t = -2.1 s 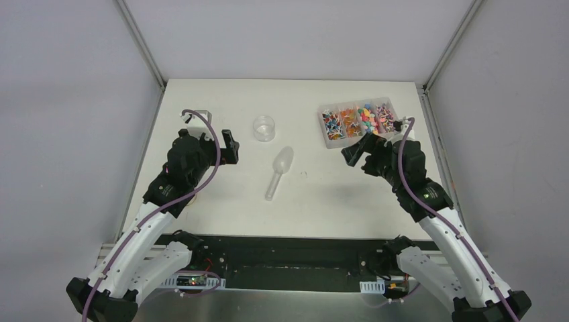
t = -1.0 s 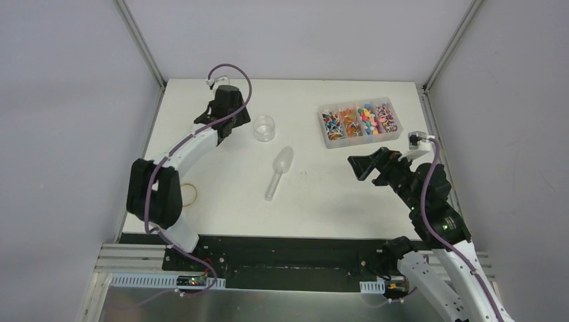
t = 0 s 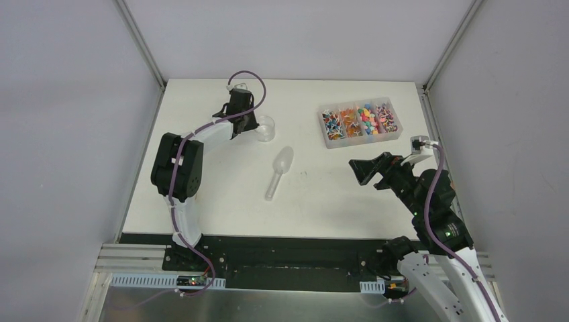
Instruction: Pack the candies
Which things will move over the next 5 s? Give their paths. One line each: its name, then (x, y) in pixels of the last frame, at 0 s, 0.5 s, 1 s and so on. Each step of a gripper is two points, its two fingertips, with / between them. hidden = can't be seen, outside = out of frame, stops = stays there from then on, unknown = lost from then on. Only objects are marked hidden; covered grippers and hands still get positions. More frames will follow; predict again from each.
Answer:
clear plastic jar: (264, 128) (275, 125) (285, 123) (313, 154) (320, 176) stops
robot's left gripper: (253, 123)/(256, 123) (254, 119)/(254, 119) (273, 117)/(273, 117) (306, 144)/(306, 144) (312, 165)/(313, 166) (307, 161)/(321, 168) (279, 138)/(299, 143) (272, 151)/(292, 157) (274, 157)/(292, 163) (276, 159)/(290, 164) (277, 150)/(291, 153)
robot's right gripper: (351, 160)/(372, 160) (351, 160)/(372, 160) (355, 161)/(376, 163) (369, 159)/(390, 166) (372, 159)/(393, 167) (372, 159)/(393, 167) (371, 161)/(391, 168) (368, 162)/(389, 169) (368, 162)/(388, 169) (367, 162)/(388, 169) (359, 165)/(378, 169)

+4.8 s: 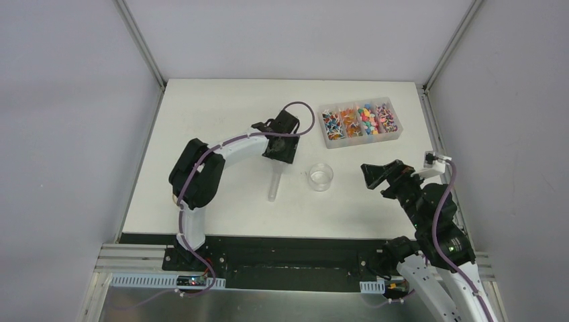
translucent plastic scoop: (278, 172) (285, 153) (299, 147) (308, 143) (312, 146) (316, 142) (309, 150) (299, 156) (295, 159) stops
robot's left gripper: (276, 156)/(289, 160) (283, 134)/(296, 134) (303, 133)/(309, 134) (310, 129)/(311, 132) (309, 134)/(311, 138) (287, 119)/(302, 124) (263, 112)/(278, 112) (277, 121)/(286, 122) (279, 132)/(284, 132) (280, 138)/(281, 138) (274, 138)/(274, 138)
robot's right gripper: (363, 164)/(384, 170) (342, 169)/(356, 168) (328, 167)/(332, 163) (301, 179)/(303, 174) (293, 178)/(294, 177) (309, 174)/(313, 172) (316, 184)/(321, 181) (307, 188)/(312, 184) (307, 189)/(312, 185) (314, 183)/(319, 178) (316, 178)/(336, 159)

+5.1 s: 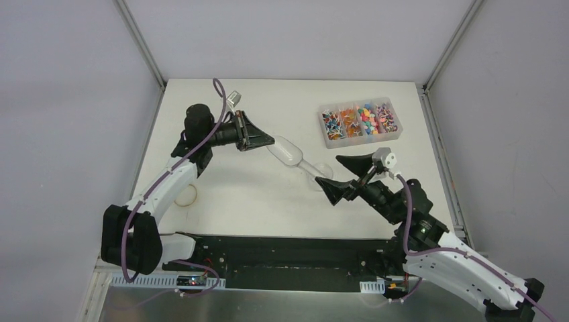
translucent plastic scoop: (296, 158) (300, 153) (300, 153) (300, 156) (314, 149) (337, 140) (341, 133) (341, 130) hidden (336, 130) (335, 130)
robot's left gripper: (274, 138)/(274, 138) (273, 138)/(273, 137) (271, 141)/(271, 141) (271, 144)/(271, 143) (266, 146)/(273, 134) (246, 142)/(264, 140) (234, 145)/(255, 146) stops
robot's right gripper: (316, 177)/(335, 157) (310, 170)/(320, 158) (311, 166)/(320, 154) (309, 163)/(313, 158) (330, 153)/(335, 148) (340, 143)/(347, 141) (346, 126)/(352, 125) (340, 127)/(346, 125) (337, 127)/(343, 125) (336, 128)/(342, 126) (338, 138)/(344, 136)

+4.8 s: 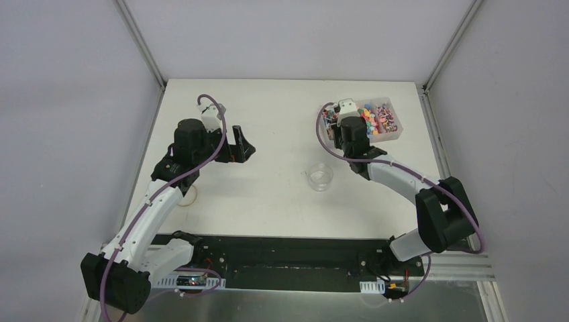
translucent plastic scoop: (335, 130) (336, 131) (336, 131) (336, 134) (338, 135) (339, 136) (340, 136) (343, 135) (347, 133) (351, 132) (351, 124)
small bunch of lollipops: (332, 125) (332, 124) (332, 124) (333, 125) (333, 125) (333, 125) (334, 126) (337, 123) (340, 120) (343, 117) (346, 121)
robot's right gripper: (337, 132)/(343, 131) (338, 138)/(344, 136) (337, 138)/(343, 137) (339, 141)/(344, 140) (340, 142)/(346, 141) (341, 140)/(347, 140) (343, 141)/(349, 140) (344, 141)/(350, 140) (346, 141)/(352, 140) (350, 139)/(356, 138) (357, 139)/(363, 138)

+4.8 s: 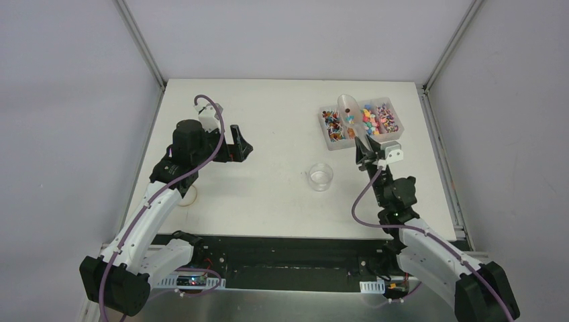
clear plastic jar: (320, 177) (320, 177) (320, 177) (320, 177) (320, 178) (320, 178) (320, 179) (312, 178) (305, 177) stops
translucent plastic scoop: (354, 120) (345, 132) (330, 147) (340, 158) (340, 165) (336, 170) (331, 175) (322, 176) (318, 171) (331, 145) (338, 133)
small bunch of lollipops: (349, 117) (340, 131) (327, 147) (336, 157) (335, 167) (328, 175) (321, 183) (310, 186) (303, 183) (304, 180) (305, 179)
robot's right gripper: (357, 136)/(364, 134) (351, 148)/(358, 145) (338, 161)/(344, 157) (349, 166)/(355, 162) (349, 182)/(354, 177) (346, 187)/(350, 181) (340, 185)/(344, 180) (328, 183)/(332, 177) (322, 178)/(326, 172) (335, 149)/(341, 145) (349, 131)/(355, 130)

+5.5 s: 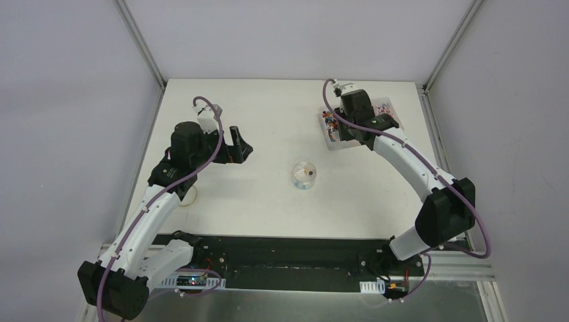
robot's left gripper: (229, 144)/(252, 147) (230, 144)/(253, 147) (233, 146)/(255, 149) (235, 147)/(256, 150) (235, 147)/(256, 150) (235, 147)/(256, 150) (235, 147)/(256, 150) (235, 147)/(256, 150) (235, 147)/(256, 150) (235, 147)/(256, 150) (243, 150)/(264, 154)
robot's right gripper: (343, 132)/(349, 130) (339, 133)/(345, 131) (339, 143)/(345, 142) (339, 144)/(345, 143) (339, 145)/(345, 144) (340, 147)/(346, 146) (342, 150)/(348, 149) (343, 149)/(348, 147) (346, 146)/(352, 145) (350, 143)/(356, 142) (351, 149)/(357, 147)

